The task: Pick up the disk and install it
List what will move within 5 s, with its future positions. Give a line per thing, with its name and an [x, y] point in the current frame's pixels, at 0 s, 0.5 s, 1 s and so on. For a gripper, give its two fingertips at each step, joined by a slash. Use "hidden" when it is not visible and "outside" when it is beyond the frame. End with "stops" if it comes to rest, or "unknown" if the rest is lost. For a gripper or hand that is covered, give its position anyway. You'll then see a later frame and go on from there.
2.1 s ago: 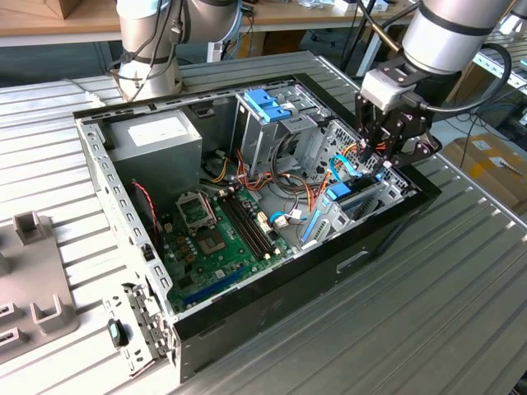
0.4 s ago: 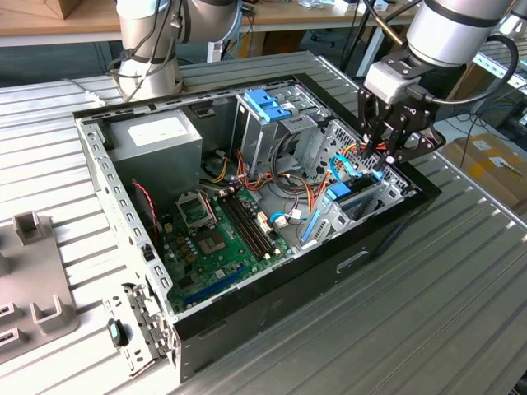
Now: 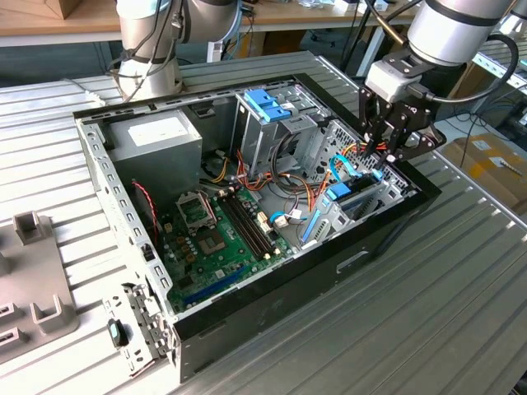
gripper: [371, 153]/[383, 164] [372, 150]/[384, 161] [373, 148]/[384, 158] [373, 147]/[385, 157] [373, 146]/[385, 157] stops

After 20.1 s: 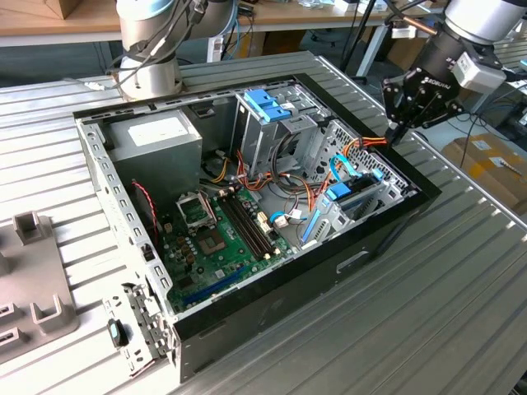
multicolored power cable with black connector: [359, 142] [359, 141] [359, 141] [359, 141] [359, 141] [357, 141] [353, 143] [348, 144] [344, 146] stops
gripper: [391, 137]/[394, 138] [391, 137]/[394, 138] [391, 137]/[394, 138] [391, 137]/[394, 138] [391, 137]/[394, 138] [389, 137]/[393, 139] [385, 139]/[389, 140] [380, 141]/[383, 142] [374, 143]/[378, 145] stops

